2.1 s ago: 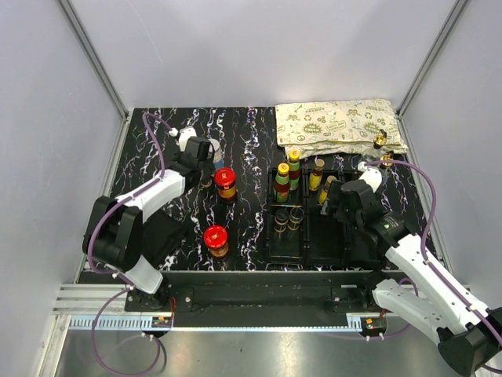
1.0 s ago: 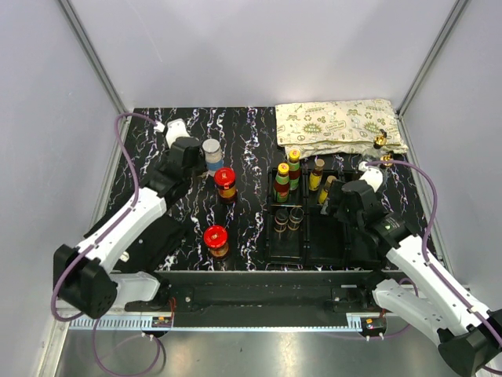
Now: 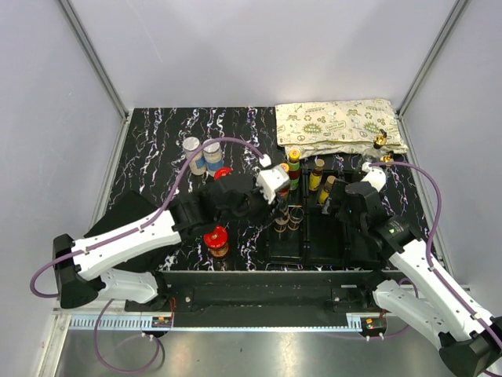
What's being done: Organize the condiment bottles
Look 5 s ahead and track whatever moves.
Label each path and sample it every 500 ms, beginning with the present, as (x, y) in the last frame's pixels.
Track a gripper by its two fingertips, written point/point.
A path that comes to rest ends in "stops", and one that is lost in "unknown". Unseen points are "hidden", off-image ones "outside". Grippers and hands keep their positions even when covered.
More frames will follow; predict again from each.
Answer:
small black-capped spice jar: (280, 216) (290, 233) (292, 239) (293, 236) stops
left gripper: (282, 207)/(276, 218) (293, 224)/(287, 235) (296, 230)/(288, 240) (297, 227)/(288, 239) (301, 227)/(287, 243) (299, 221)/(283, 240) (267, 207)/(257, 229) (224, 191)/(222, 215) (186, 177)/(191, 202) (177, 175)/(188, 200) (175, 174)/(187, 200)
right gripper: (325, 212)/(335, 185) (325, 212)/(335, 185) (325, 212)/(335, 185) (325, 212)/(335, 185) (325, 212)/(336, 185) (327, 211)/(338, 183) (304, 218)/(309, 189) (265, 232)/(261, 204) (229, 245)/(215, 217) (211, 244)/(197, 218) (207, 254)/(194, 227)

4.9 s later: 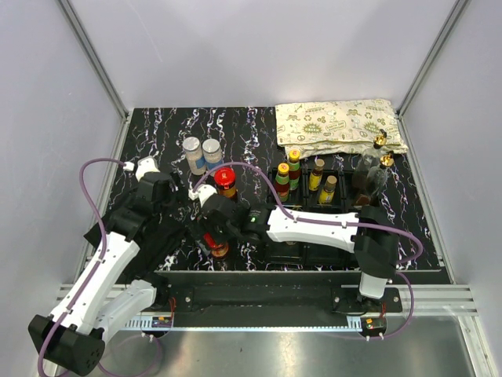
red-lidded amber sauce jar: (217, 241) (217, 246) (218, 244) (229, 234) (285, 209) (322, 201) (323, 210) (324, 218) stops
right gripper: (207, 253)/(193, 226) (209, 259)/(197, 232) (212, 258)/(207, 233) (221, 245)/(221, 223) (277, 219)/(279, 196) (313, 210)/(319, 186) (315, 218)/(316, 195) (317, 226)/(314, 205) (321, 231)/(309, 207) (314, 219)/(309, 194) (275, 200)/(270, 173)

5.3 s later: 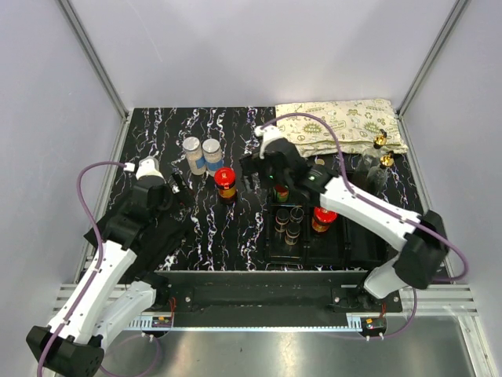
red-lidded dark sauce jar: (226, 185) (226, 185) (226, 185) (226, 185) (229, 187) (246, 186) (277, 191) (311, 213) (325, 227) (333, 236) (331, 238)
right gripper: (250, 189)/(244, 161) (218, 187)/(207, 160) (218, 189)/(207, 164) (218, 191)/(209, 167) (222, 192)/(218, 171) (242, 191)/(239, 168) (277, 197)/(275, 172) (311, 220)/(310, 194) (323, 233)/(324, 208) (325, 238)/(329, 216) (321, 239)/(326, 219)

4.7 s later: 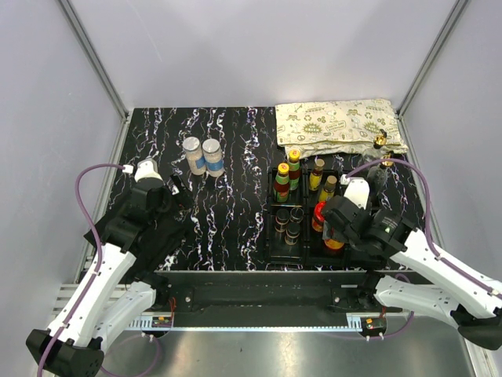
blue-labelled shaker with silver lid: (195, 156) (195, 156) (195, 156) (195, 156) (195, 156) (195, 156) (194, 156) (194, 156) (193, 156) (194, 149) (225, 163)
left gripper: (173, 176)/(189, 200) (175, 176)/(189, 200) (176, 176)/(189, 200) (178, 173)/(190, 198) (189, 155)/(198, 181) (203, 139)/(195, 156) (209, 143)/(187, 154) (205, 144)/(185, 154) (200, 146)/(183, 154) (199, 140)/(184, 149) (228, 153)/(216, 166)
right gripper: (326, 239)/(331, 218) (319, 239)/(324, 219) (313, 238)/(319, 217) (311, 233)/(318, 207) (311, 223)/(318, 194) (308, 217)/(314, 187) (304, 212)/(309, 185) (298, 210)/(303, 184) (293, 208)/(298, 183) (301, 198)/(304, 171) (323, 182)/(331, 153)

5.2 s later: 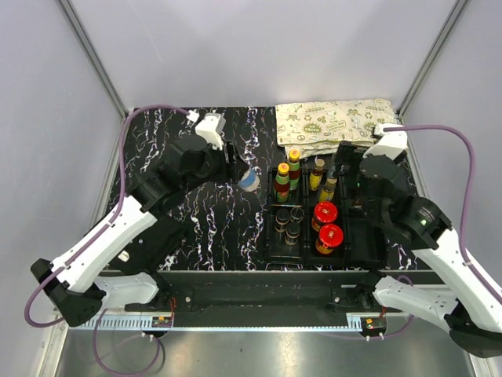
blue-labelled shaker with silver lid: (244, 174) (314, 193) (354, 210) (364, 218) (364, 221) (365, 219) (365, 218) (366, 218) (366, 218) (366, 218) hidden
left gripper: (246, 163)/(235, 178) (321, 182)/(307, 196) (363, 199)/(345, 212) (376, 211)/(357, 225) (382, 218)/(362, 234) (387, 218)/(368, 236) (354, 202)/(338, 223) (318, 186)/(306, 210) (280, 171)/(274, 196) (223, 159)/(224, 187) (198, 153)/(201, 182)
right gripper: (333, 176)/(344, 146) (368, 166)/(384, 141) (412, 155)/(426, 123) (415, 159)/(426, 124) (409, 167)/(417, 131) (407, 172)/(415, 138) (385, 167)/(391, 136) (361, 162)/(367, 133) (335, 155)/(340, 129) (274, 130)/(275, 95) (225, 134)/(218, 103)

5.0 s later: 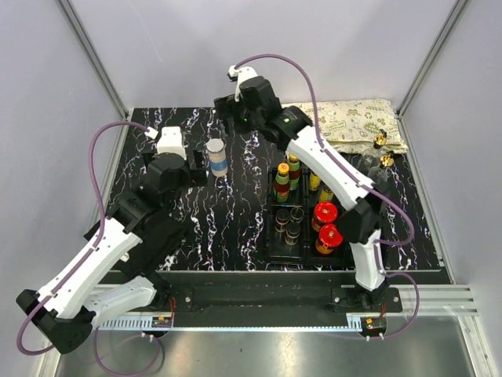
blue-labelled shaker with silver lid: (217, 158) (217, 158) (217, 158) (217, 158) (217, 158) (217, 158) (216, 156) (219, 145) (240, 144) (301, 164) (340, 185)
left gripper: (198, 152)/(202, 182) (193, 165)/(194, 193) (189, 167)/(190, 194) (190, 167)/(191, 194) (188, 166)/(190, 193) (187, 166)/(189, 192) (186, 166)/(188, 193) (185, 166)/(189, 193) (186, 166)/(190, 193) (188, 165)/(193, 193) (191, 166)/(195, 195)
right gripper: (225, 134)/(218, 103) (217, 130)/(210, 100) (212, 128)/(205, 99) (209, 136)/(205, 106) (208, 144)/(205, 115) (210, 158)/(206, 132) (209, 157)/(207, 134) (213, 147)/(210, 123) (236, 148)/(234, 122) (300, 172)/(302, 145) (337, 190)/(343, 161)

